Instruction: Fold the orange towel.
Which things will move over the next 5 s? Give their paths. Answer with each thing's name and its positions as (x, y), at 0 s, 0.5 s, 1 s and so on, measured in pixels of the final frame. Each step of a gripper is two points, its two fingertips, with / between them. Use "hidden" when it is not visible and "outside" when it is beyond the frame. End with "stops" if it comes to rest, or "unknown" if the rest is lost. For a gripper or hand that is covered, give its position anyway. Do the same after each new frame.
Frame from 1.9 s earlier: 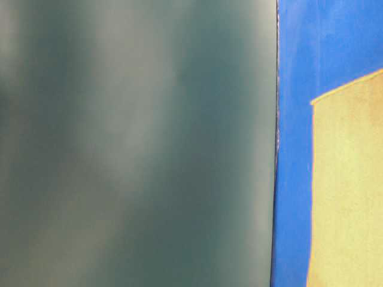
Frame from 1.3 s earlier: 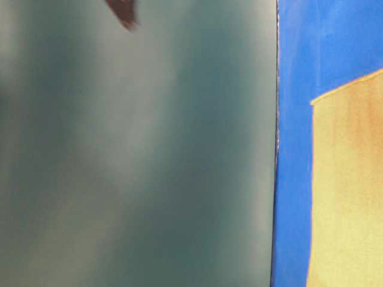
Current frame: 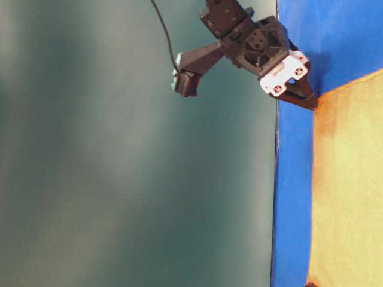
orange towel: (349, 185) (348, 185) (343, 186) (345, 185) (356, 181) (368, 176) (370, 177) (373, 178) stops
right gripper: (313, 110)/(318, 104) (312, 113)/(315, 110) (297, 108)/(300, 104) (298, 101)/(302, 97) (324, 93)/(329, 88) (350, 84)/(356, 79) (367, 76)/(370, 69) (382, 67)/(382, 60) (360, 83)/(365, 75) (340, 97)/(348, 89) (369, 98)/(375, 91)
left gripper: (309, 283)/(315, 285) outside outside (284, 285)/(288, 286) outside outside outside outside outside outside outside

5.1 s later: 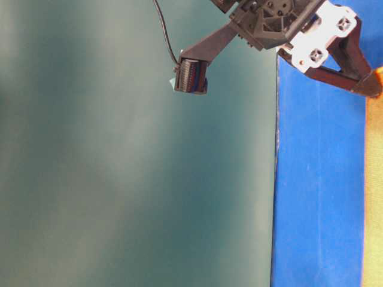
orange towel: (373, 179) (374, 179) (371, 177) (323, 169) (316, 165) (298, 153) (302, 107) (307, 61) (317, 46) (329, 39) (336, 86)
right gripper: (376, 97)/(382, 91) (375, 93)/(379, 90) (360, 92)/(365, 88) (253, 89)/(257, 84) (235, 88)/(240, 84) (226, 84)/(231, 81) (226, 91)/(230, 87) (226, 97)/(230, 94) (236, 100)/(240, 97) (248, 102)/(252, 99) (250, 131)/(255, 127)
left gripper: outside outside outside outside outside (238, 221)/(247, 225) (244, 123)/(252, 125) (249, 21)/(257, 22) (273, 1)/(282, 3) (302, 1)/(311, 6) (352, 90)/(361, 94)

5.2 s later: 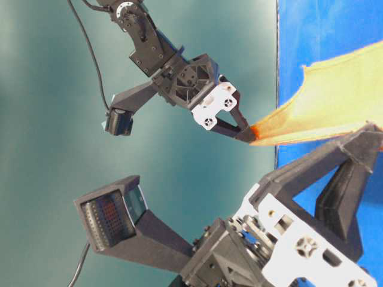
orange towel: (338, 105) (346, 118) (350, 126) (350, 126) (350, 126) (350, 126) (350, 126) (351, 125) (351, 123) (342, 123) (333, 122)
right gripper: (251, 142)/(256, 139) (243, 136)/(247, 132) (216, 109)/(221, 105) (185, 46)/(191, 41) (182, 25)/(190, 19) (220, 57)/(226, 52) (289, 82)/(294, 77) (320, 88)/(325, 83) (323, 89)/(326, 86) (302, 87)/(306, 84) (282, 85)/(286, 81)
left gripper: (371, 125)/(381, 130) (362, 179)/(382, 193) (290, 246)/(307, 257) outside outside (232, 213)/(240, 218) (283, 188)/(291, 193) (318, 169)/(324, 174) (319, 169)/(323, 172) (297, 171)/(302, 174) (278, 170)/(283, 173)

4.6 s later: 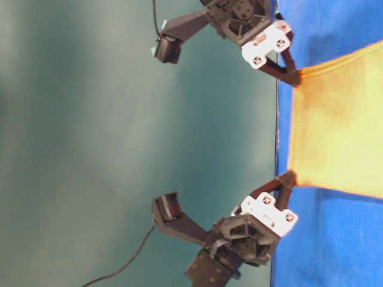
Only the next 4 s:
orange towel: (339, 123) (331, 122) (325, 121) (331, 118) (349, 117) (363, 116) stops
right gripper: (296, 87)/(300, 83) (278, 84)/(282, 81) (264, 80)/(268, 76) (279, 68)/(283, 63) (336, 57)/(338, 51) (380, 48)/(382, 41) (365, 47)/(382, 41) outside outside
left gripper: (291, 171)/(296, 174) (274, 169)/(279, 172) (264, 170)/(269, 173) (288, 181)/(294, 184) (340, 187)/(343, 192) (376, 194)/(382, 202) (347, 200)/(379, 216) outside outside

